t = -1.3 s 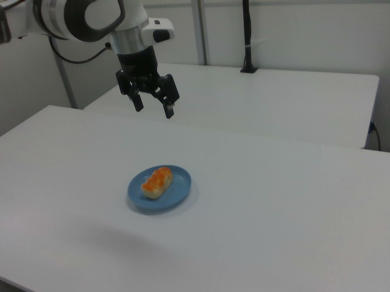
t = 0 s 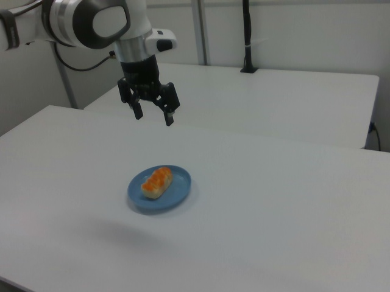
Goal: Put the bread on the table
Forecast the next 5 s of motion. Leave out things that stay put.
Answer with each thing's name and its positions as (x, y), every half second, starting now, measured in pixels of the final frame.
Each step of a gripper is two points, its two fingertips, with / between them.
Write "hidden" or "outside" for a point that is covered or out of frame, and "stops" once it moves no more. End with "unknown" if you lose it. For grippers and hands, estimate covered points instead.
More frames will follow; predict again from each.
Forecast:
orange-topped bread roll: (157, 183) (157, 183) (157, 183) (157, 183) (157, 183) (161, 185) (166, 187) (182, 201) (208, 225) (226, 240) (226, 239)
gripper: (169, 125)/(141, 119) (165, 146)/(139, 141) (158, 171)/(137, 162) (156, 184)/(136, 175) (158, 188)/(141, 181) (159, 182)/(150, 179) (165, 182)/(155, 180) (192, 208)/(179, 206) (222, 239)/(209, 235) (240, 249)/(214, 241) (234, 216)/(206, 203)

